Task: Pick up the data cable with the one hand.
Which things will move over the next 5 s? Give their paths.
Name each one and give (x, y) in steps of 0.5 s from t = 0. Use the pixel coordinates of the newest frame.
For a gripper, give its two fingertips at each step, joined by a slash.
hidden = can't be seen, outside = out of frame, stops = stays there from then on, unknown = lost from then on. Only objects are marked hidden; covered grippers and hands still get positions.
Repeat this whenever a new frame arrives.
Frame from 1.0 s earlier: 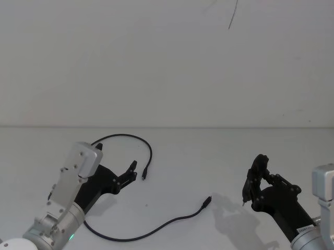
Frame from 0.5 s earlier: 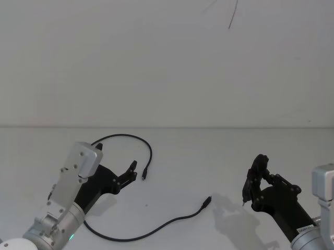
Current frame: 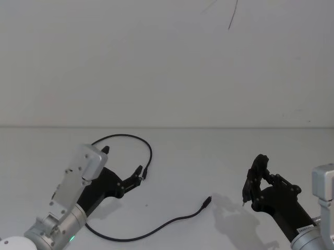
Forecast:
robot's left gripper: (111, 146)/(142, 167) (131, 160)/(157, 187) (156, 186)/(175, 219) (167, 205)/(183, 241) (170, 212)/(188, 246) (167, 210)/(187, 239) (167, 212)/(187, 236) (169, 216)/(187, 235) (171, 216)/(186, 233) (172, 210)/(181, 219) (176, 216)/(178, 218)

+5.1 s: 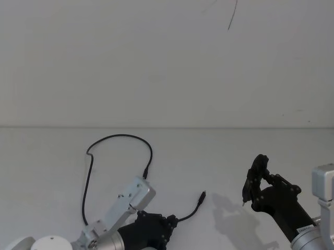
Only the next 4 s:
black data cable: (130, 190) (129, 191) (128, 181) (125, 181) (123, 183) stops
black electric screwdriver: (254, 178) (254, 178) (254, 178) (254, 178) (252, 174) (245, 164) (236, 157) (230, 157) (224, 156)
robot's left gripper: (176, 218)/(178, 219) (174, 219)/(175, 220) (173, 196)/(174, 197) (165, 197)/(166, 199) (159, 203)/(160, 205) (158, 205)/(159, 207) stops
robot's right gripper: (252, 173)/(261, 171) (252, 173)/(261, 171) (252, 173)/(261, 171) (252, 173)/(261, 171) (251, 173)/(261, 170) (244, 157)/(254, 155) (231, 154)/(241, 152) (225, 154)/(234, 152) (221, 152)/(230, 149)

